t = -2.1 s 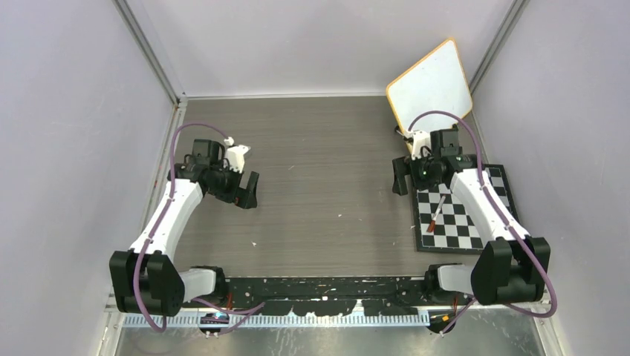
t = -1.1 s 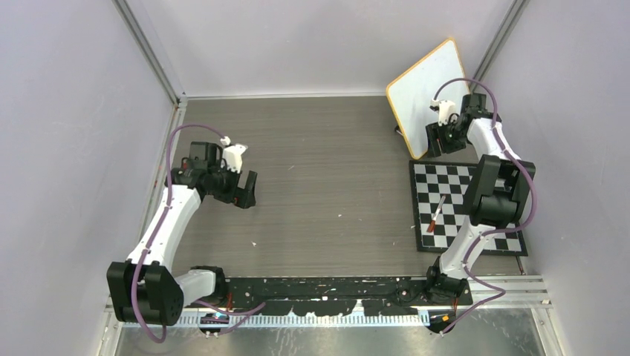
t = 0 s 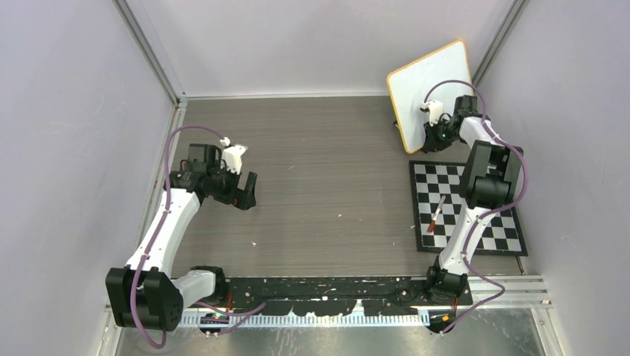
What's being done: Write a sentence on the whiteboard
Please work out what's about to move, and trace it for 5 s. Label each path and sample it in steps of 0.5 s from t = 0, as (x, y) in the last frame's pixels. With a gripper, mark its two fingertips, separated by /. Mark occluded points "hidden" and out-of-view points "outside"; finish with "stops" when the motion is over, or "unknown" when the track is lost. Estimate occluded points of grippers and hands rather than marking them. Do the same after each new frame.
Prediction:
yellow-framed whiteboard: (432, 95) (426, 97) (387, 100) (356, 116) (337, 138) (325, 153) (320, 157) (320, 157) (320, 157) (320, 159) (317, 172)
robot's left gripper: (230, 193)/(255, 202) (229, 192)/(254, 202) (212, 192)/(240, 196) (201, 192)/(229, 192) stops
robot's right gripper: (426, 149)/(427, 148) (413, 150)/(415, 149) (383, 154)/(384, 153) (356, 172)/(358, 171) (342, 196)/(343, 195) (332, 213)/(334, 211) (333, 212)/(342, 198) (357, 193)/(365, 182) (353, 185)/(360, 177) (354, 182)/(356, 180) (353, 204)/(356, 202)

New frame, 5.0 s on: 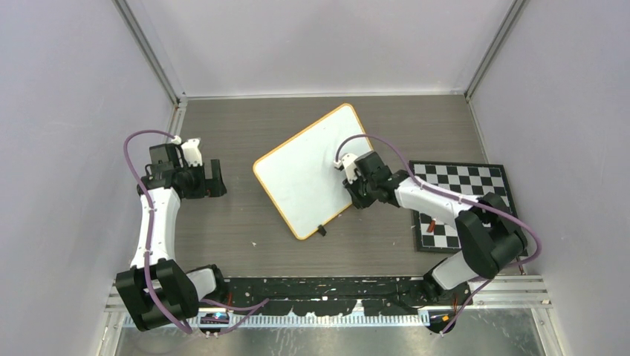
robot's left gripper: (198, 192)/(225, 190) (197, 189)/(224, 187) (202, 165)/(228, 170) (248, 156)/(261, 188) (320, 230)/(300, 256) (344, 239)/(323, 259) (338, 236)/(324, 248) stops
robot's right gripper: (354, 202)/(357, 200) (351, 216)/(357, 210) (368, 192)/(384, 183) (377, 162)/(393, 160) (369, 170)/(382, 169) (366, 174)/(378, 174) (365, 179)/(372, 179) (362, 187)/(364, 187) (359, 188)/(365, 188) (367, 163)/(382, 159) (361, 168)/(373, 164)

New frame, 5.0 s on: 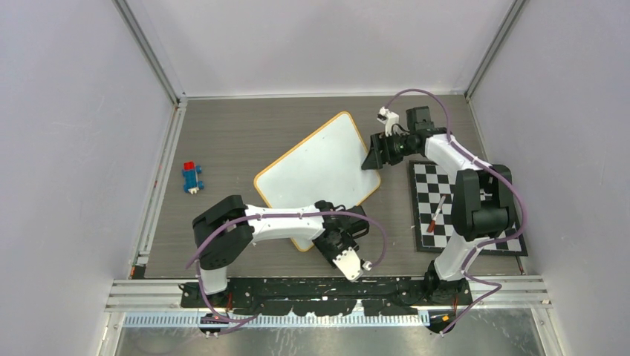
white marker pen: (437, 212) (437, 212) (437, 212) (437, 212) (437, 212) (437, 212) (437, 212) (435, 213) (429, 148) (386, 118) (369, 106)
red marker cap: (431, 227) (431, 227) (431, 227) (431, 227) (431, 227) (431, 227) (431, 227) (436, 228) (424, 165) (377, 139) (358, 127)
robot's left gripper: (334, 237)/(325, 245) (332, 237)/(323, 245) (336, 232)/(320, 246) (341, 235)/(320, 256) (343, 198)/(340, 229) (318, 173)/(326, 206) (313, 170)/(322, 204) (310, 167)/(321, 200) (307, 148)/(323, 181) (335, 148)/(352, 173) (353, 144)/(369, 159)
robot's right gripper: (362, 168)/(374, 163) (356, 177)/(367, 172) (353, 182)/(364, 177) (370, 149)/(387, 144) (418, 190)/(440, 185) (435, 209)/(449, 207) (431, 210)/(443, 210) (433, 209)/(435, 209) (428, 149)/(429, 149) (386, 104)/(386, 104) (368, 102)/(368, 102)

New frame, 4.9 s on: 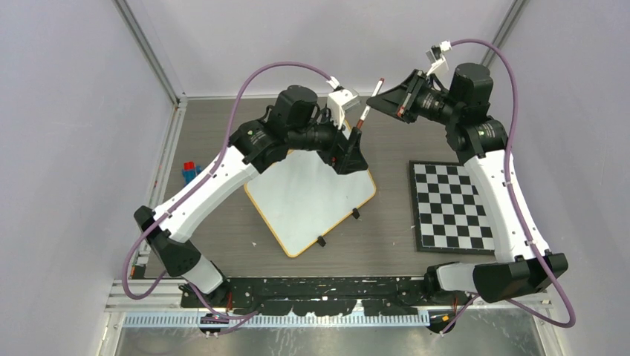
white marker pen: (369, 105) (367, 108) (354, 125) (344, 154) (346, 172) (349, 178) (351, 180) (351, 180) (349, 178) stops
red marker cap: (358, 126) (357, 129) (336, 141) (321, 163) (322, 177) (324, 182) (326, 184) (327, 183) stops
robot's left gripper: (352, 148)/(368, 165) (354, 138)/(365, 148) (341, 143)/(343, 145) (324, 173)/(324, 176) (324, 188)/(324, 191) (328, 192)/(328, 196) (328, 192)/(328, 195) (330, 193)/(330, 196) (329, 183)/(329, 206) (317, 174)/(321, 194) (326, 184)/(326, 187)
robot's right gripper: (369, 103)/(369, 103) (364, 109)/(364, 109) (355, 123)/(361, 127) (353, 163)/(358, 164) (346, 173)/(348, 173) (343, 177)/(345, 177) (342, 185)/(345, 184) (343, 186)/(344, 185) (343, 185)/(344, 184) (343, 179)/(344, 179) (342, 178)/(343, 178)

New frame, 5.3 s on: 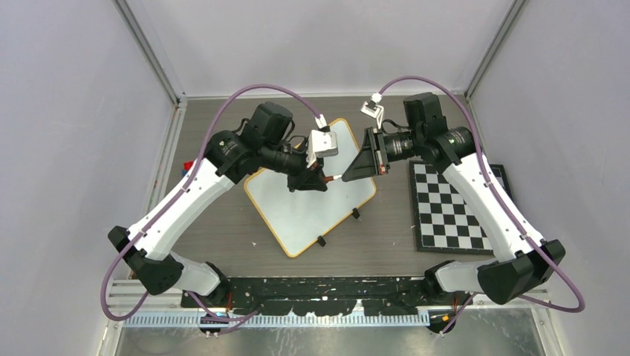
yellow-framed whiteboard: (312, 188) (312, 188) (312, 188) (312, 188) (312, 188) (312, 188) (312, 188) (312, 188) (316, 190) (322, 193) (327, 196)
white marker pen: (348, 175) (371, 159) (371, 167) (371, 168) (370, 170) (370, 170) (371, 171) (373, 174) (375, 177) (375, 180) (370, 185)
red marker cap: (326, 179) (278, 160) (207, 153) (216, 187) hidden (233, 201) (233, 201) (233, 201) hidden hidden hidden
robot's left gripper: (326, 183)/(326, 186) (280, 167)/(281, 169) (208, 162)/(210, 162) (217, 197)/(219, 197) (226, 204)/(230, 205) (227, 199)/(234, 201) (261, 178)/(271, 180) (289, 186)/(299, 187) (314, 193)/(320, 194) (327, 199)/(333, 200) (287, 163)/(297, 165)
robot's right gripper: (344, 177)/(345, 177) (368, 162)/(369, 162) (367, 169)/(368, 170) (366, 171)/(367, 171) (366, 172)/(367, 172) (366, 172)/(367, 172) (368, 173)/(369, 173) (370, 177)/(371, 177) (371, 182)/(373, 181) (373, 183)/(374, 183) (364, 190)/(366, 189)

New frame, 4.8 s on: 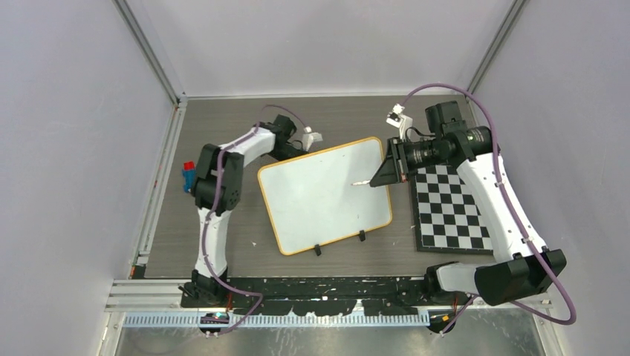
yellow-framed whiteboard: (327, 196) (327, 196) (327, 196) (327, 196) (327, 196) (335, 187) (346, 180) stops
white marker pen: (376, 181) (363, 188) (379, 162) (386, 160) (389, 162) (390, 161) (392, 161) (393, 150) (388, 148) (358, 163) (338, 162)
robot's left gripper: (312, 186)/(320, 188) (252, 157)/(264, 162) (303, 212)/(294, 239) (322, 249)/(308, 260) (322, 253)/(317, 256) (330, 245)/(327, 247) (343, 236)/(338, 238) (365, 241)/(340, 259) (315, 180)/(319, 213) (246, 154)/(267, 164) (259, 152)/(273, 155)
robot's right gripper: (371, 184)/(373, 183) (356, 193)/(358, 192) (373, 161)/(375, 161) (383, 163)/(385, 163) (384, 164)/(386, 164) (386, 163)/(387, 163) (387, 163)/(389, 163) (388, 151)/(390, 151) (382, 149)/(384, 149) (351, 167)/(353, 166) (328, 172)/(330, 170)

